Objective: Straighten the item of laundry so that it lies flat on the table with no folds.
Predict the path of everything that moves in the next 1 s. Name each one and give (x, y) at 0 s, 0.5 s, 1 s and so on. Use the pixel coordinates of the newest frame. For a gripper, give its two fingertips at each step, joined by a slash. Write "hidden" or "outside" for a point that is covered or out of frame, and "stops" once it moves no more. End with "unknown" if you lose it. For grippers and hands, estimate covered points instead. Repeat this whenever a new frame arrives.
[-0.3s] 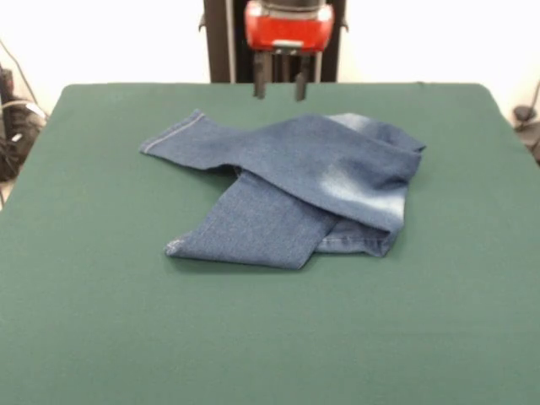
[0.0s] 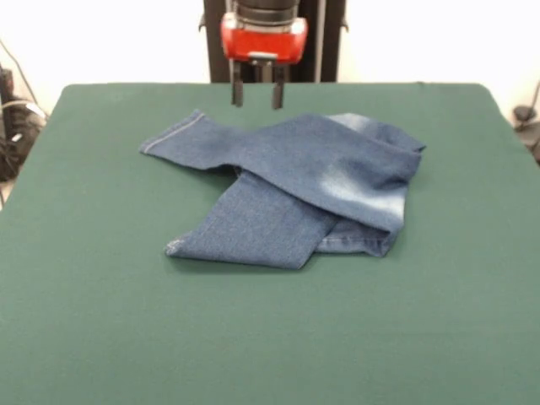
gripper: (275, 106)/(246, 104) (235, 109)/(206, 106) (214, 115)/(182, 110)

